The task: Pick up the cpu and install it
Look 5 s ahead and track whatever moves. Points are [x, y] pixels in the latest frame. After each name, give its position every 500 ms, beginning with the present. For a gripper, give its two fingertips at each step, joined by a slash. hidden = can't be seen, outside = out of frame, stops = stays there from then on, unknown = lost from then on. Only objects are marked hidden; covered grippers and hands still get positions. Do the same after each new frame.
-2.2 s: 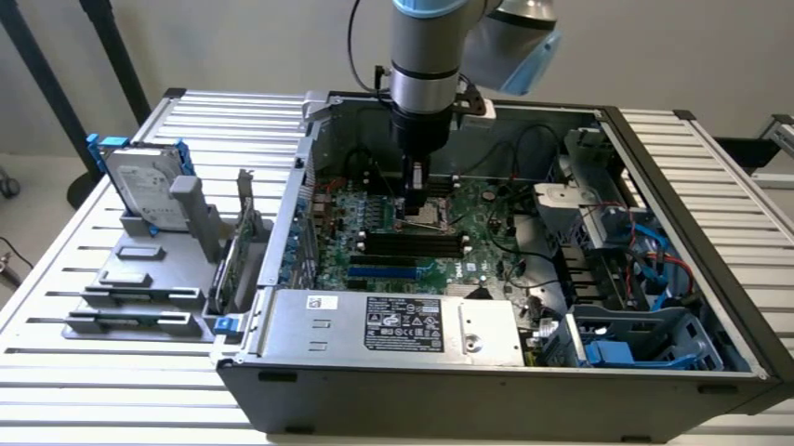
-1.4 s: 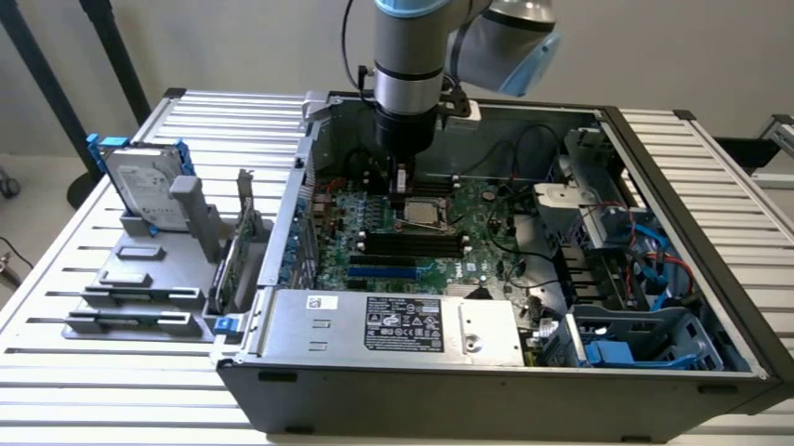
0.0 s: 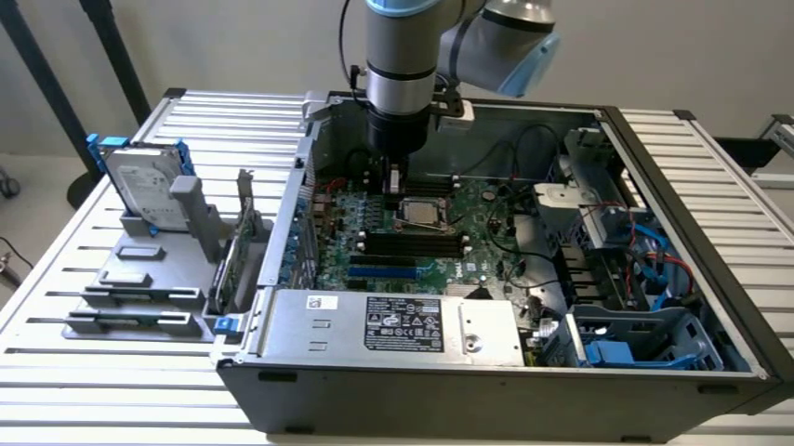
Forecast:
gripper: [392, 208]/[392, 207] [392, 208]/[392, 207] [394, 208]/[394, 207] [409, 205]/[409, 205] [424, 200]/[424, 199] [441, 190]/[441, 190] [458, 182]/[458, 182] [474, 179]/[474, 179] [490, 179]/[490, 179] [493, 184]/[493, 183] [491, 188]/[491, 188]

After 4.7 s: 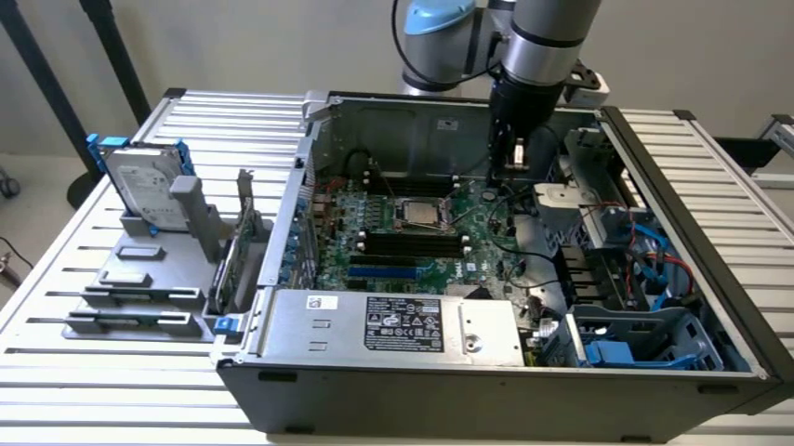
metal CPU socket lever: [463, 216] [463, 216] [463, 216] [463, 215] [463, 214] [460, 212] [456, 210] [450, 209] [445, 207] [440, 208] [436, 209]
gripper: [492, 185]/[492, 185] [491, 190]/[491, 190] [489, 194]/[489, 194] [483, 194]/[483, 194] [479, 194]/[479, 194] [475, 195]/[475, 194] [466, 195]/[466, 195] [454, 196]/[454, 196] [443, 197]/[443, 196] [434, 197]/[434, 197] [424, 198]/[424, 197]

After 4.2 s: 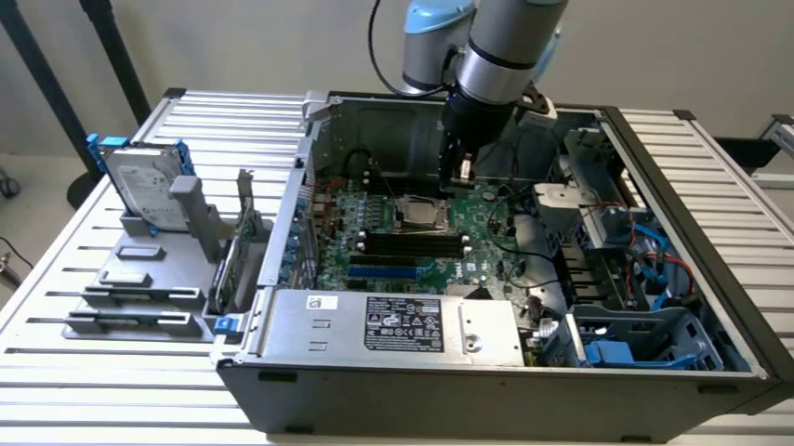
metal CPU socket lever: [443, 207] [439, 208] [435, 209] [430, 210] [426, 212] [425, 214] [424, 216] [423, 218] stops
gripper: [440, 197]/[440, 197] [430, 198]/[430, 197] [419, 198]/[419, 197] [409, 197]/[409, 196] [404, 196]/[404, 196] [403, 197]/[403, 197] [403, 199]/[403, 198] stops

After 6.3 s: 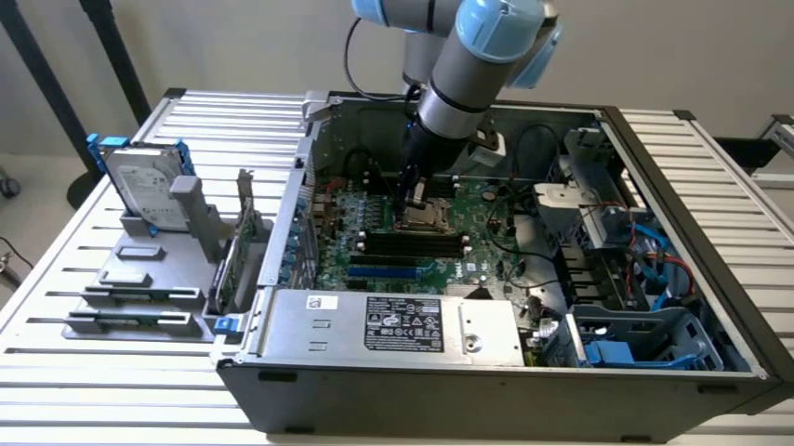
gripper: [398, 209]/[398, 209] [396, 208]/[396, 207] [393, 206]/[393, 206] [388, 206]/[388, 205] [383, 204]/[383, 204] [382, 204]/[382, 203] [382, 204]/[382, 203] [382, 204]/[382, 203] [376, 203]/[376, 202] stops

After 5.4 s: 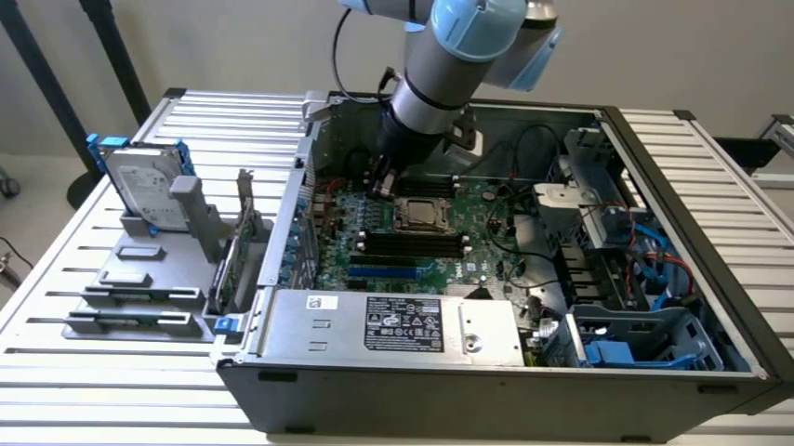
gripper: [372, 196]/[373, 195] [372, 193]/[372, 192] [373, 188]/[373, 188] [373, 187]/[373, 187] [374, 187]/[374, 187] [373, 182]/[373, 182] [370, 178]/[370, 177] stops

